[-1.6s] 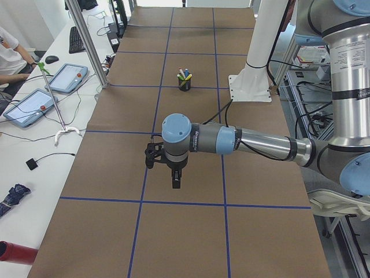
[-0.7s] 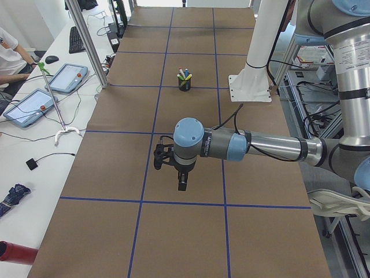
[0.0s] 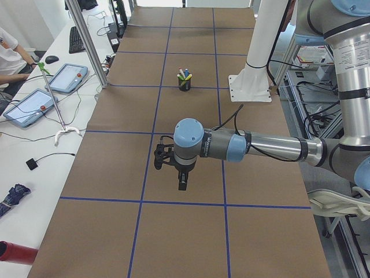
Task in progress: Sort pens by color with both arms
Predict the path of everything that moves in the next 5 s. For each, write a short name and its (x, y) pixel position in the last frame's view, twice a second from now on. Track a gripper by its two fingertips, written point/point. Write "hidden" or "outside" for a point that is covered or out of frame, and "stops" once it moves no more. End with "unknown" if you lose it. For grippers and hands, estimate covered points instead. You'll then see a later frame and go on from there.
robot's right gripper: (184, 9)/(185, 5) (184, 9)/(185, 6) (184, 11)/(184, 8) (182, 17)/(182, 15) (178, 29)/(180, 28) (185, 52)/(187, 50) (191, 64)/(192, 61) (189, 67)/(190, 64) (188, 71)/(190, 68) (188, 74)/(189, 72) (186, 73)/(187, 72)

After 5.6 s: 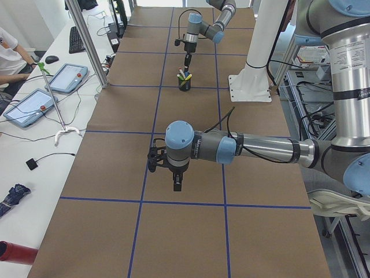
blue pen: (186, 79) (186, 79) (185, 73) (177, 67) (163, 60) (149, 53) (146, 55) (145, 59) (148, 61) (150, 64) (151, 68)
robot's left gripper: (177, 187)/(178, 167) (177, 188)/(178, 167) (177, 188)/(178, 167) (176, 187)/(177, 166) (175, 185)/(177, 165) (175, 185)/(176, 165) (174, 184)/(176, 164) (174, 183)/(175, 163) (174, 182)/(175, 161) (173, 181)/(175, 161) (172, 177)/(173, 157)
robot's right gripper: (186, 73)/(187, 72) (186, 73)/(187, 72) (184, 63)/(184, 63) (176, 44)/(176, 44) (164, 37)/(164, 37) (152, 47)/(153, 46) (146, 47)/(147, 46) (149, 55)/(149, 54) (151, 59)/(152, 58) stops

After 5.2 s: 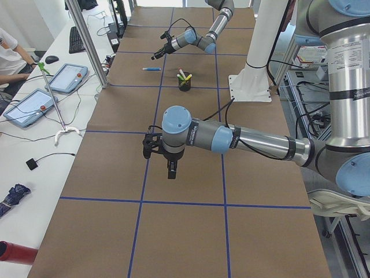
white marker with red cap: (184, 78) (184, 78) (184, 78) (184, 78) (184, 78) (184, 78) (184, 78) (184, 78) (184, 77) (175, 71) (166, 64)
robot's left gripper: (169, 171)/(170, 151) (165, 137)/(165, 120) (175, 95)/(172, 84) (177, 74)/(173, 66) (173, 71)/(170, 65) (181, 73)/(178, 68) (182, 73)/(180, 69) (182, 73)/(180, 70) (181, 72)/(180, 70) (181, 64)/(181, 63) (174, 54)/(174, 52)
robot's right gripper: (153, 59)/(156, 55) (156, 53)/(159, 49) (160, 36)/(162, 32) (166, 23)/(167, 20) (170, 22)/(171, 19) stops

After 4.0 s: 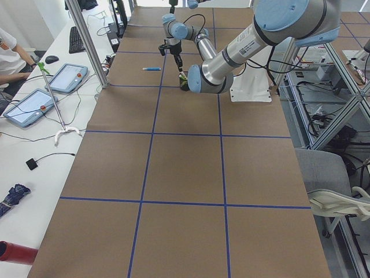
white marker with red cap: (184, 78) (176, 71) (167, 64) (158, 60) (148, 64) (141, 66) (142, 69) (142, 71) (145, 73) (150, 77) (151, 78)
robot's left gripper: (181, 72)/(181, 71) (181, 65)/(181, 64) (175, 55)/(175, 53) (155, 53)/(155, 51) (144, 59)/(144, 57) (143, 64)/(143, 62) (144, 67)/(144, 65) (145, 68)/(145, 66) (146, 69)/(147, 62) (148, 66)/(149, 56) (147, 85)/(149, 75)
robot's right gripper: (171, 23)/(172, 20) (171, 23)/(172, 20) (170, 22)/(171, 19) (169, 22)/(170, 18) (169, 21)/(170, 18) (168, 21)/(169, 17) (168, 21)/(169, 17) (168, 21)/(169, 17) (167, 21)/(168, 17) (162, 21)/(163, 18) (157, 31)/(162, 30)

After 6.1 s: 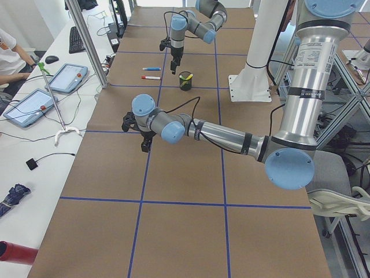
green pen: (184, 81) (184, 81) (184, 81) (184, 81) (184, 78) (183, 71) (181, 64) (169, 64) (153, 66) (136, 69) (140, 74)
robot's right gripper: (174, 74)/(178, 66) (178, 82)/(182, 73) (180, 81)/(183, 75) (180, 82)/(182, 76) (180, 80)/(182, 77) (181, 76)/(182, 74) (180, 62)/(181, 60) (169, 47)/(170, 45) (151, 52)/(152, 51) (140, 65)/(141, 64) (142, 74)/(143, 72)

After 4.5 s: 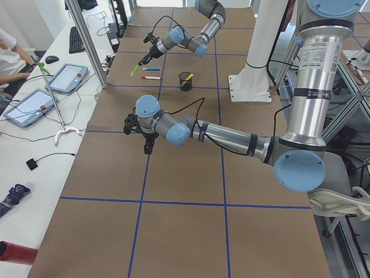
green pen: (136, 69) (140, 74) (145, 79) (150, 84) (150, 86) stops
robot's left gripper: (150, 152)/(155, 135) (150, 152)/(155, 135) (150, 151)/(155, 135) (150, 151)/(154, 135) (148, 146)/(151, 129) (148, 123)/(148, 107) (168, 94)/(165, 81) (186, 78)/(182, 68) (188, 72)/(187, 62) (186, 71)/(187, 63) (184, 73)/(185, 65)
robot's right gripper: (140, 65)/(141, 64) (143, 74)/(143, 72) (145, 76)/(145, 74) (146, 75)/(148, 71) (149, 71)/(151, 64) (153, 52)/(156, 47) (161, 36)/(164, 31) (164, 31)/(166, 26) stops

